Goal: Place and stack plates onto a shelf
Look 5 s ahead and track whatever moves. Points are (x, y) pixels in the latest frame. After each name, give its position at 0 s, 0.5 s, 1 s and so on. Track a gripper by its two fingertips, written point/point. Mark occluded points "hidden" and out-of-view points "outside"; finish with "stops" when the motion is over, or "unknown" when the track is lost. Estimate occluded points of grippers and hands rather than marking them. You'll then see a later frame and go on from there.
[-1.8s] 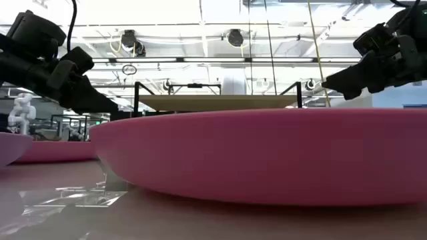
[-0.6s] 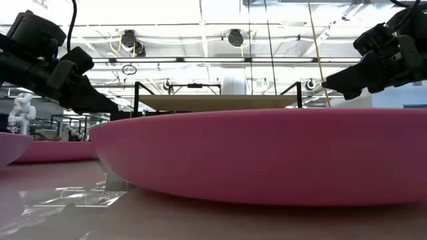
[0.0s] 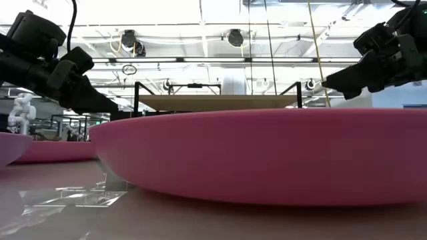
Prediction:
robot's right gripper: (330, 80)/(325, 84) (325, 46)/(320, 52) (315, 45)/(312, 49) (306, 64)/(305, 66) (316, 75)/(315, 76) (324, 89)/(327, 89) (323, 116)/(328, 113) (323, 136)/(329, 132) (326, 143)/(331, 139) (329, 142)/(330, 141) (325, 130)/(325, 130)

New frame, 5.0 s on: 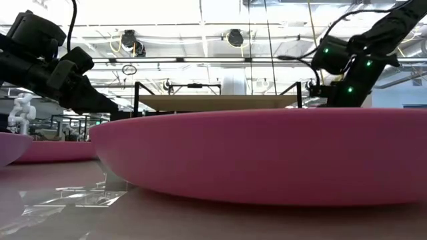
pink plate: hidden hidden (316, 99) (285, 81) (256, 71) (253, 85) (254, 88) stops
robot's right gripper: (325, 130)/(325, 130) (319, 105)/(319, 105) (306, 82)/(306, 82) (289, 52)/(289, 52) (259, 65)/(259, 65) (258, 86)/(258, 86) (256, 83)/(256, 83) (253, 79)/(252, 78) (259, 39)/(259, 39) (297, 20)/(295, 23) (306, 20)/(304, 23)

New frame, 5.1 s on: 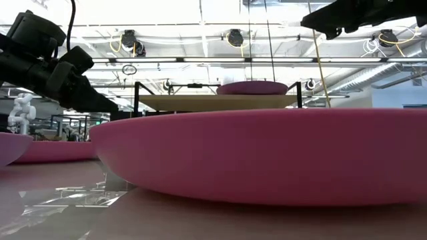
robot's left gripper: (119, 109)/(117, 107) (122, 102)/(120, 100) (126, 88)/(125, 84) (130, 74)/(129, 70) (120, 74)/(122, 73) (112, 101)/(114, 100) (107, 125)/(109, 126) (99, 140)/(101, 143) (96, 146)/(99, 151) (105, 143)/(105, 143) (123, 85)/(123, 85)

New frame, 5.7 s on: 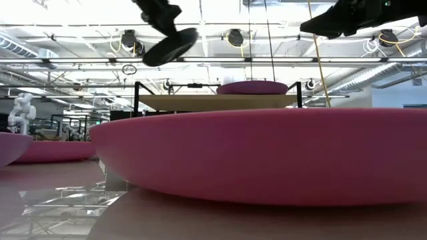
pink plate: (252, 89) (252, 89) (250, 89) (247, 88) (244, 88) (244, 88) (244, 88) (244, 88) (246, 88) (252, 89) (252, 89)
black plate: (171, 47) (209, 52) (228, 58) (234, 66) (240, 73) (242, 78) (243, 82) (244, 85) (246, 85) (252, 86) (252, 86)
robot's left gripper: (181, 41)/(181, 41) (220, 46)/(221, 46) (242, 51)/(242, 51) (241, 61)/(241, 62) (241, 63)/(241, 65) (241, 62)/(241, 65) (233, 49)/(236, 52) (209, 75)/(211, 78) (210, 91)/(214, 94) (211, 89)/(215, 92) (208, 62)/(212, 63)
robot's right gripper: (305, 26)/(303, 28) (314, 14)/(312, 17) (320, 9)/(317, 12) (320, 9)/(317, 12) (320, 9)/(317, 12) (320, 9)/(317, 12) (320, 13)/(318, 16) (320, 15)/(318, 17) (320, 15)/(318, 17) (320, 16)/(318, 18) (322, 23)/(319, 25)

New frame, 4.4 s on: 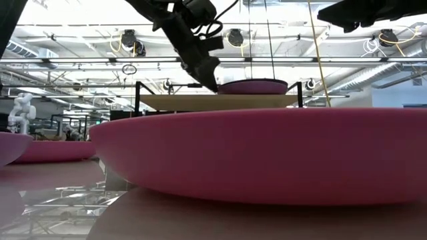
robot's left gripper: (213, 89)/(217, 91) (208, 70)/(212, 72) (201, 46)/(206, 46) (188, 30)/(194, 27) (187, 26)/(193, 24) (188, 23)/(193, 22) (190, 17)/(196, 14) (192, 13)/(197, 9) stops
robot's right gripper: (320, 16)/(318, 18) (322, 22)/(319, 25) (323, 27)/(320, 30) (321, 32)/(318, 34) (317, 39)/(316, 41) (334, 69)/(332, 71) (352, 105)/(348, 108) (365, 126)/(361, 128) (367, 141)/(364, 141) (363, 140)/(362, 140) (350, 99)/(349, 99)

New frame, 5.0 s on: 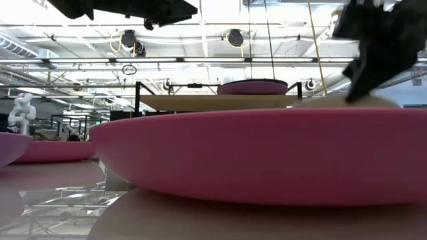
beige plate: (347, 110) (295, 29) (273, 15) (257, 56) (254, 73) (253, 80) stops
robot's left gripper: (192, 15)/(197, 10) (193, 14)/(198, 9) (192, 11)/(197, 7) (192, 11)/(197, 7) (192, 11)/(198, 7) (192, 11)/(198, 7) (193, 12)/(198, 8) (196, 19)/(198, 18) (181, 67)/(173, 67) (173, 123)/(156, 128) (178, 149)/(164, 157)
robot's right gripper: (348, 93)/(348, 93) outside outside (255, 50)/(255, 50) (254, 69)/(254, 69) (255, 70)/(256, 70) (257, 48)/(257, 47) (288, 33)/(286, 35) (305, 21)/(302, 25) stops

